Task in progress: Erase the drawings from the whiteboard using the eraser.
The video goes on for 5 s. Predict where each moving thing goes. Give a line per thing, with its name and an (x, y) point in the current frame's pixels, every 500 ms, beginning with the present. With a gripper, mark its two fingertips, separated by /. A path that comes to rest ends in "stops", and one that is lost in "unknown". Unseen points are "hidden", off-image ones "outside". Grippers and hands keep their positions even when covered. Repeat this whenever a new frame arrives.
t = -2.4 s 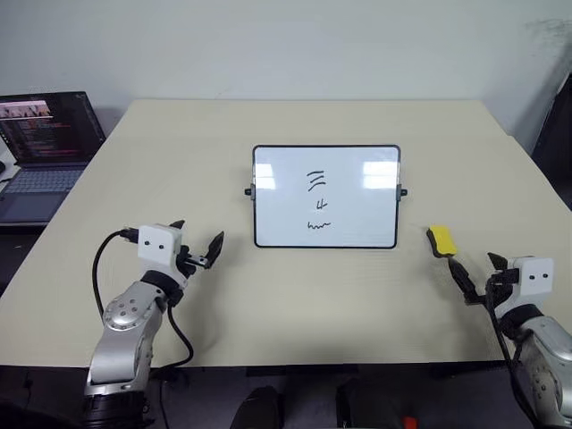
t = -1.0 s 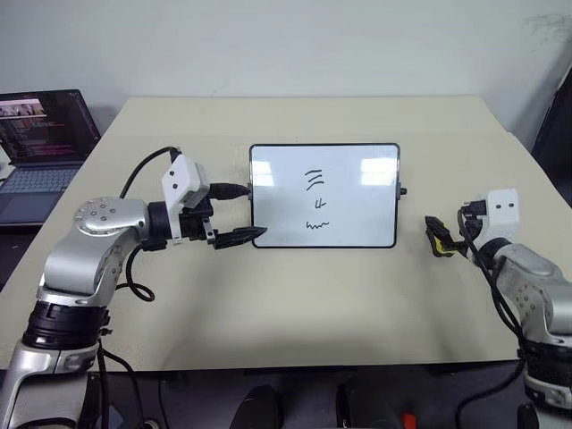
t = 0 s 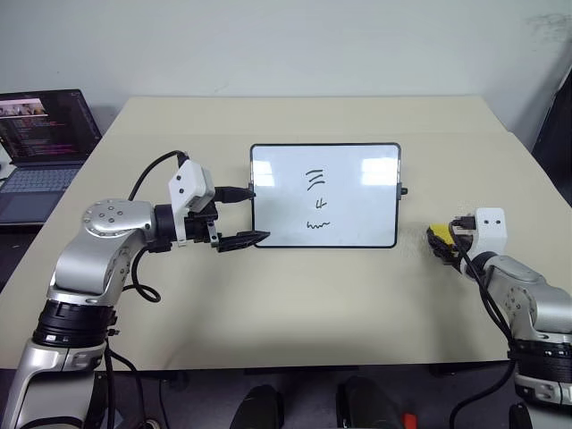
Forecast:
yellow and black eraser: (442, 240) (440, 231) (399, 199) (326, 161) (298, 183) (317, 163) (307, 179) (317, 171) (334, 181) (347, 219) (333, 188)
left gripper: (256, 194)/(271, 233) (256, 194)/(271, 233) (222, 181)/(246, 211) (228, 183)/(250, 213) (229, 184)/(252, 214) (220, 186)/(243, 214) (218, 187)/(241, 214) (217, 188)/(241, 215) (221, 198)/(242, 228) (223, 212)/(243, 243) (225, 216)/(245, 248)
right gripper: (427, 231)/(454, 224) (425, 223)/(447, 219) (386, 198)/(408, 191) (316, 165)/(334, 155) (290, 188)/(304, 175) (309, 167)/(324, 154) (300, 184)/(314, 170) (310, 176)/(324, 161) (322, 185)/(338, 171) (335, 224)/(349, 208) (322, 193)/(336, 177)

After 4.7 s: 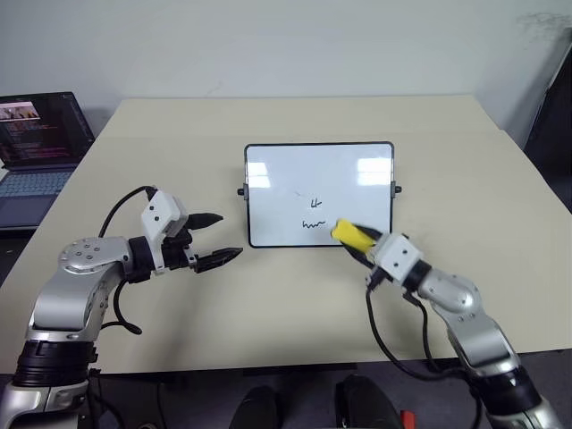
yellow and black eraser: (352, 236) (323, 175) (307, 189) (297, 196) (289, 174) (293, 190) (321, 174) (295, 198) (298, 202) (332, 222) (339, 215)
left gripper: (223, 217)/(243, 249) (226, 216)/(246, 248) (227, 219)/(247, 251) (228, 217)/(248, 249) (228, 217)/(248, 249) (229, 218)/(248, 249) (229, 216)/(249, 247) (229, 214)/(249, 246) (230, 216)/(250, 247) (232, 225)/(252, 255) (233, 229)/(252, 259)
right gripper: (341, 241)/(354, 224) (313, 180)/(327, 165) (298, 195)/(312, 179) (289, 201)/(302, 186) (282, 179)/(294, 164) (286, 196)/(297, 180) (312, 178)/(325, 163) (287, 203)/(298, 187) (289, 208)/(303, 192) (321, 228)/(336, 212) (330, 220)/(343, 205)

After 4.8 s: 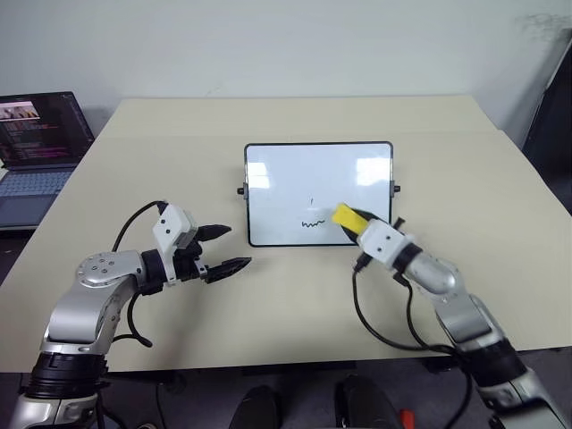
yellow and black eraser: (350, 220) (322, 207) (305, 213) (307, 217) (322, 201) (287, 213) (314, 229) (366, 226) (424, 226) (443, 245) (446, 248)
left gripper: (232, 229)/(252, 258) (234, 230)/(253, 260) (235, 229)/(253, 260) (235, 228)/(254, 259) (236, 228)/(254, 259) (237, 227)/(255, 259) (238, 227)/(255, 259) (260, 225)/(272, 261) (297, 226)/(301, 267) (338, 232)/(336, 276) (323, 220)/(330, 261)
right gripper: (341, 225)/(354, 209) (314, 213)/(326, 198) (298, 220)/(307, 203) (300, 223)/(310, 207) (314, 206)/(326, 190) (280, 220)/(288, 203) (307, 236)/(313, 217) (358, 233)/(367, 214) (413, 230)/(430, 216) (431, 242)/(455, 236) (430, 235)/(463, 227)

